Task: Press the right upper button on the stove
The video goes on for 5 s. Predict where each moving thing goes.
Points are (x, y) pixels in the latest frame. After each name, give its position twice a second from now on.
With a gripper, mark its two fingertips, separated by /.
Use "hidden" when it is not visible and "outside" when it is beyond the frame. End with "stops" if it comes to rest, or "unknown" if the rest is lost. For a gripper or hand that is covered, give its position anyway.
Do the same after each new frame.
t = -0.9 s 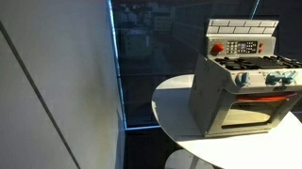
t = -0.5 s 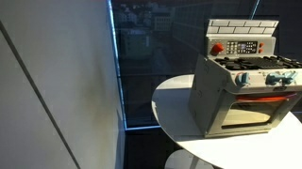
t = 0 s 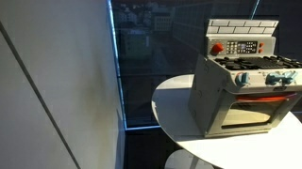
black robot gripper: outside outside outside outside outside outside outside (296, 25)/(300, 28) (285, 31)/(300, 34) (274, 36)/(300, 39) (269, 40)/(296, 42)

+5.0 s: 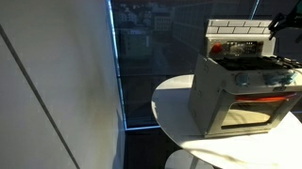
black robot gripper: (269, 40)/(296, 42) (267, 42)/(293, 44) (266, 43)/(292, 46) (265, 44)/(291, 47) (264, 45)/(289, 48) (263, 45)/(288, 48) (262, 45)/(287, 48) (263, 45)/(288, 47) (267, 43)/(293, 45) (273, 41)/(299, 42) outside

